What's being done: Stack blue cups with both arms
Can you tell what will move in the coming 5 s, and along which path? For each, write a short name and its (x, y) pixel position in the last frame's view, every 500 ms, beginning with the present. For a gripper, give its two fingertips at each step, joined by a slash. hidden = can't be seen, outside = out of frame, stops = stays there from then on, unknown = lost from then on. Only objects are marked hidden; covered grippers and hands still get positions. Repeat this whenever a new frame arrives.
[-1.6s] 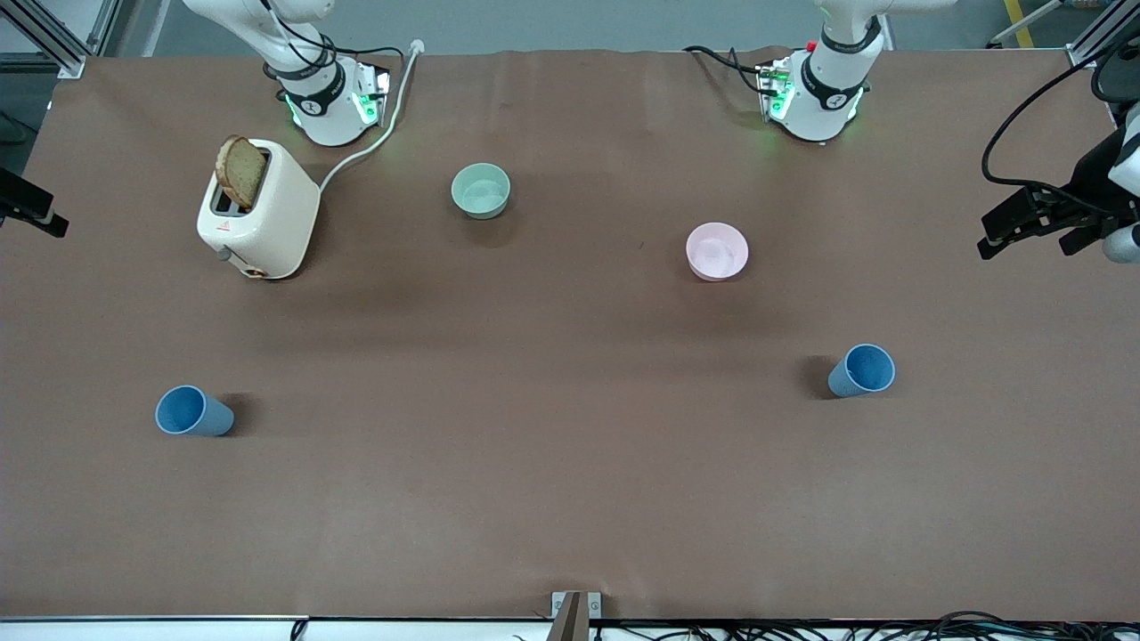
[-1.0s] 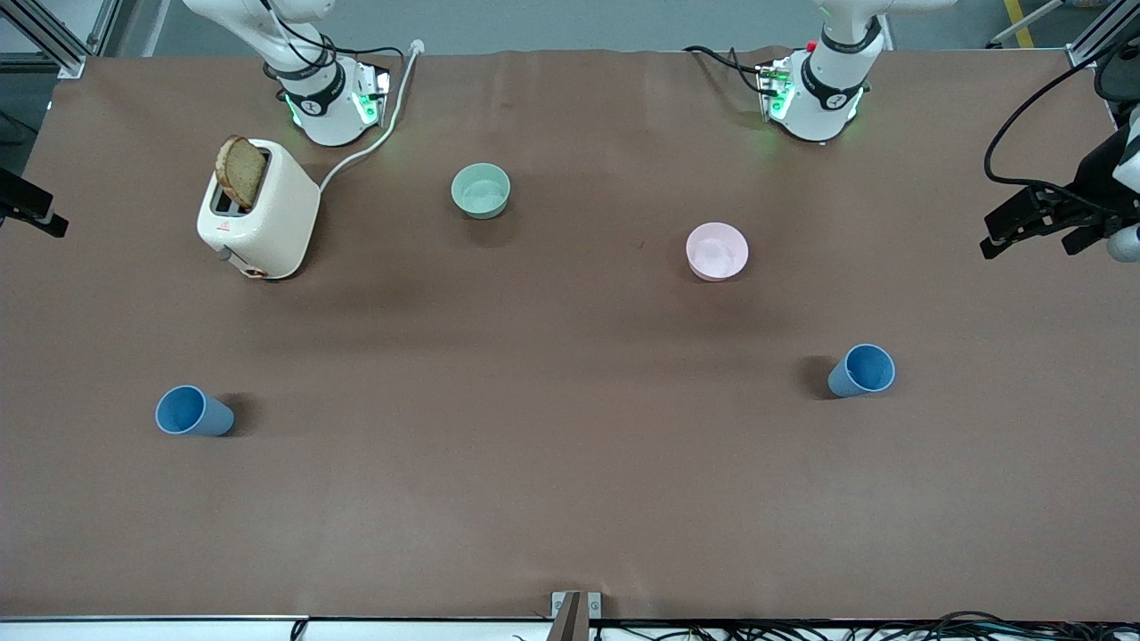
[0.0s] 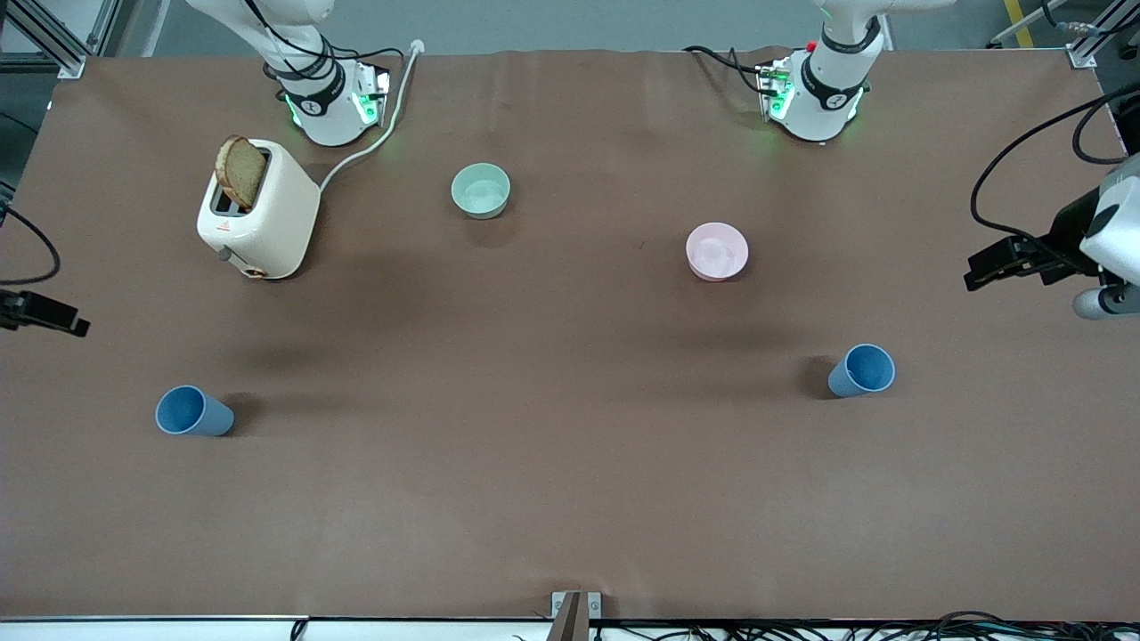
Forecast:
blue cup: (192, 411) (192, 411) (192, 411) (192, 411) (193, 412) (194, 417) (165, 401) (94, 317) (73, 272) (93, 258) (112, 244)
robot's left gripper: (970, 284)/(1040, 278) (971, 319)/(1036, 311) (966, 353)/(1025, 344) (931, 390)/(985, 382) (888, 384)/(938, 378) (872, 373)/(919, 368) (869, 368)/(912, 364) (880, 366)/(888, 366) (894, 378)/(896, 378) (775, 374)/(778, 375) (637, 340)/(640, 341)
robot's right gripper: (19, 323)/(83, 330) (77, 358)/(134, 362) (118, 385)/(167, 388) (137, 396)/(177, 397) (148, 405)/(172, 406) (165, 414)/(169, 415) (130, 412)/(132, 412) (42, 317)/(45, 316) (13, 252)/(16, 251) (52, 242)/(55, 242) (79, 237)/(83, 237)

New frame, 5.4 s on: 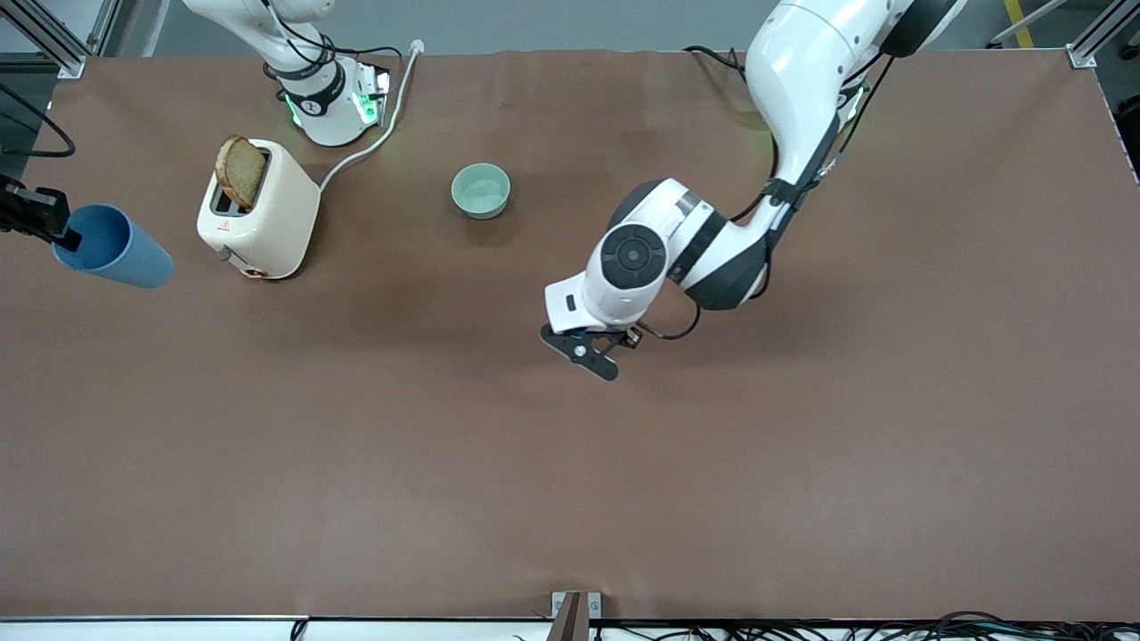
blue cup: (112, 246) (112, 249) (114, 249) (169, 258) (293, 272) (468, 274) (524, 296) (548, 296) (554, 302) (556, 308) (556, 314)
robot's left gripper: (595, 330)/(597, 332) (576, 320)/(578, 321) (568, 316)/(586, 329) (557, 308)/(600, 338) (721, 382)/(783, 401) (858, 408)/(923, 412) (973, 357)/(1046, 351) (1024, 284)/(1100, 274) (995, 281)/(1068, 272) stops
robot's right gripper: (73, 244)/(76, 244) (72, 246)/(76, 246) (74, 246)/(77, 247) (121, 252)/(125, 251) (258, 276)/(261, 276) (439, 275)/(442, 275) (498, 297)/(501, 297) (518, 295)/(521, 295) (526, 301)/(529, 301) (534, 307)/(538, 307) (523, 312)/(543, 311)

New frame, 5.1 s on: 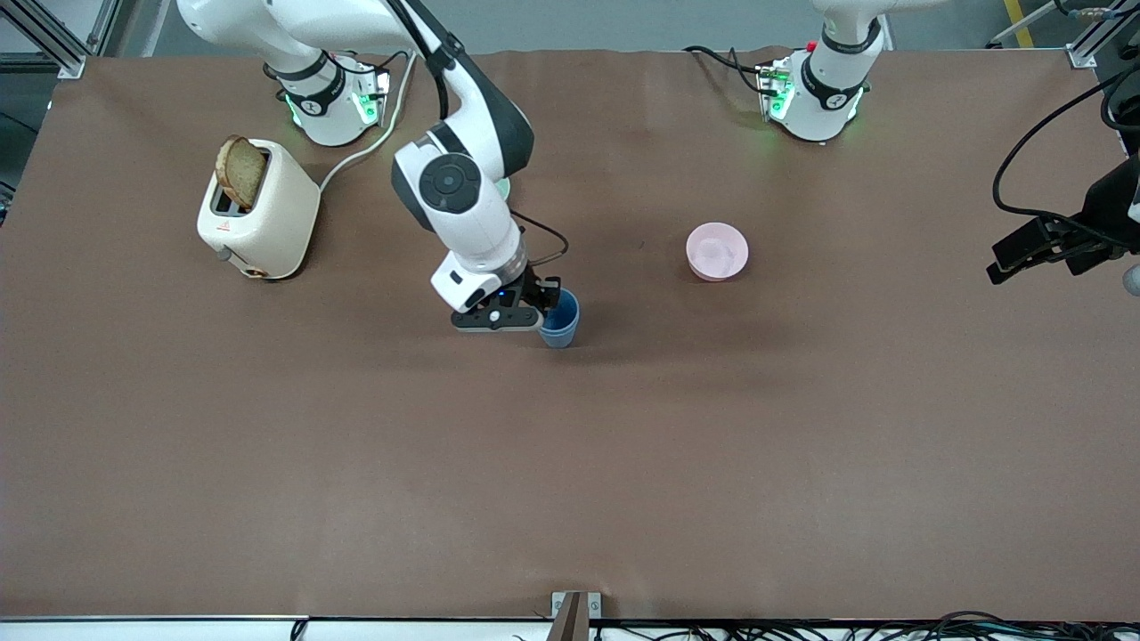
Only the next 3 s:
robot's left gripper: (994, 278)/(1067, 269) (1006, 271)/(1081, 263) (999, 266)/(1074, 258) (988, 262)/(1065, 256) (960, 258)/(1034, 253) (972, 264)/(1048, 260) (978, 266)/(1055, 261)
robot's right gripper: (517, 313)/(542, 312) (343, 309)/(404, 317) (199, 308)/(260, 324) (37, 285)/(108, 300) outside/(24, 216) outside/(46, 194) outside/(43, 206)

